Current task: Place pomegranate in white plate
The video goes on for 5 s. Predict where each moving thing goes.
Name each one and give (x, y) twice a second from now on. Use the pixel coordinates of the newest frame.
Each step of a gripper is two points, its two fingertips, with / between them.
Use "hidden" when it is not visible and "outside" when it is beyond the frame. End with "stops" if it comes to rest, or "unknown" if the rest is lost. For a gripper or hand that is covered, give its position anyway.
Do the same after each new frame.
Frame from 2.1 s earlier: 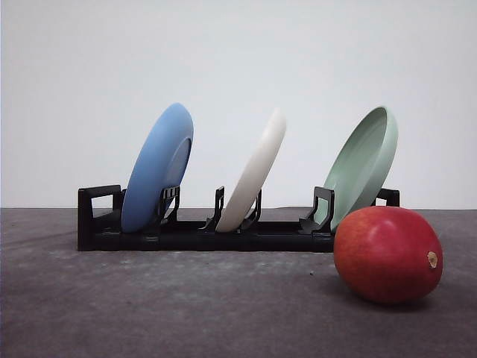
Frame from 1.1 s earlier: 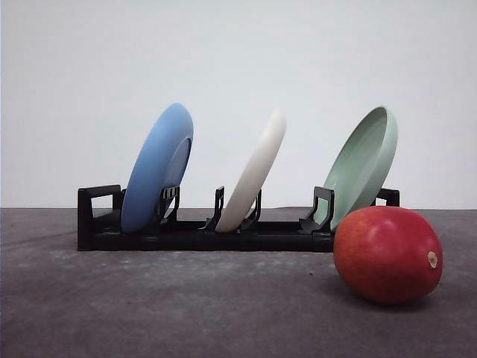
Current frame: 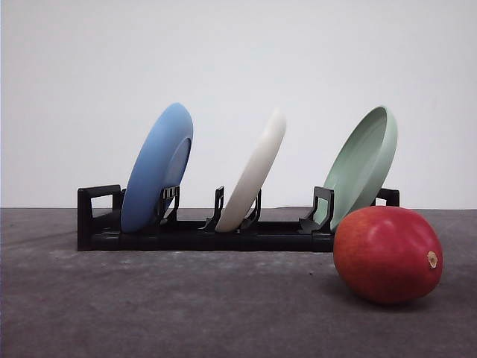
white plate: (252, 170) (252, 170) (252, 170) (252, 170) (252, 170) (252, 170) (251, 165) (250, 155) (250, 108) (211, 84) (136, 106)
robot's left gripper: outside (24, 74)/(43, 69) (82, 44)/(98, 35) (192, 90)/(213, 89) (257, 133)/(282, 137) (278, 159)/(294, 162) (286, 161)/(286, 161) (284, 130)/(285, 130) (277, 58)/(278, 57) outside outside
robot's right gripper: outside (439, 80)/(467, 90) (435, 74)/(464, 84) (429, 60)/(459, 71) stops

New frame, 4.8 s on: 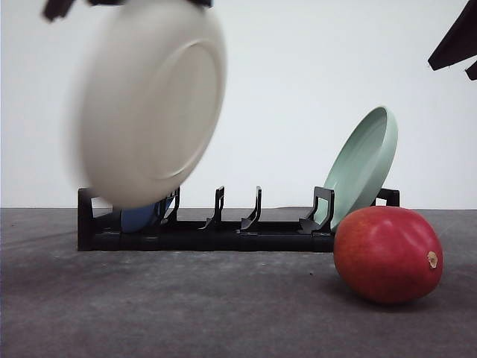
white plate: (151, 99) (104, 119) (167, 183) (184, 233) (177, 282) (179, 285) stops
robot's left gripper: (206, 10)/(206, 9) (183, 31)/(184, 30) (244, 181)/(244, 182) (264, 257)/(264, 258) (267, 256)/(271, 282) (241, 218)/(256, 228) (100, 188)/(119, 185) outside/(30, 126) outside stops
robot's right gripper: (429, 60)/(458, 71) (429, 60)/(458, 71) (429, 60)/(458, 71) (429, 60)/(458, 71) (429, 60)/(458, 71) (429, 60)/(458, 71) (429, 60)/(458, 71) (430, 62)/(462, 79) (407, 104)/(445, 134) (336, 168)/(399, 188) (333, 248)/(399, 257)

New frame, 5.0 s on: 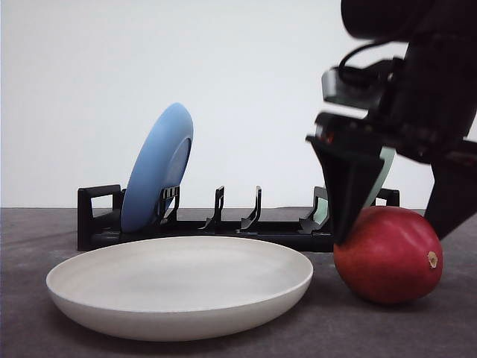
red pomegranate: (388, 255) (411, 246) (259, 177) (229, 202) (199, 227) (176, 247) (182, 248) (186, 248) (183, 248) stops
robot's right gripper: (333, 248)/(399, 257) (365, 269)/(416, 273) (217, 184)/(259, 197) (143, 234)/(191, 241) (142, 263)/(195, 267) (140, 218)/(203, 231) (216, 147)/(267, 166) (364, 138)/(414, 158) (419, 144)/(422, 145) stops

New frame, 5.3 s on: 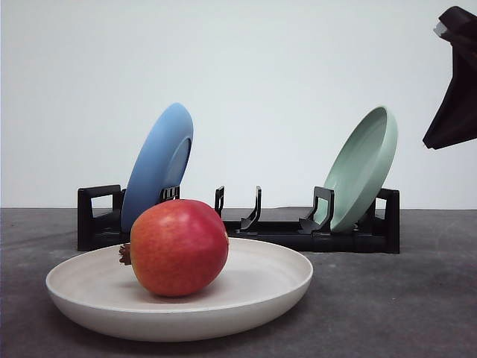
robot's right gripper: (418, 143)/(421, 144) (418, 143)/(421, 144) (413, 133)/(415, 134) (412, 131)/(414, 132) (449, 131)/(452, 131) outside outside stops

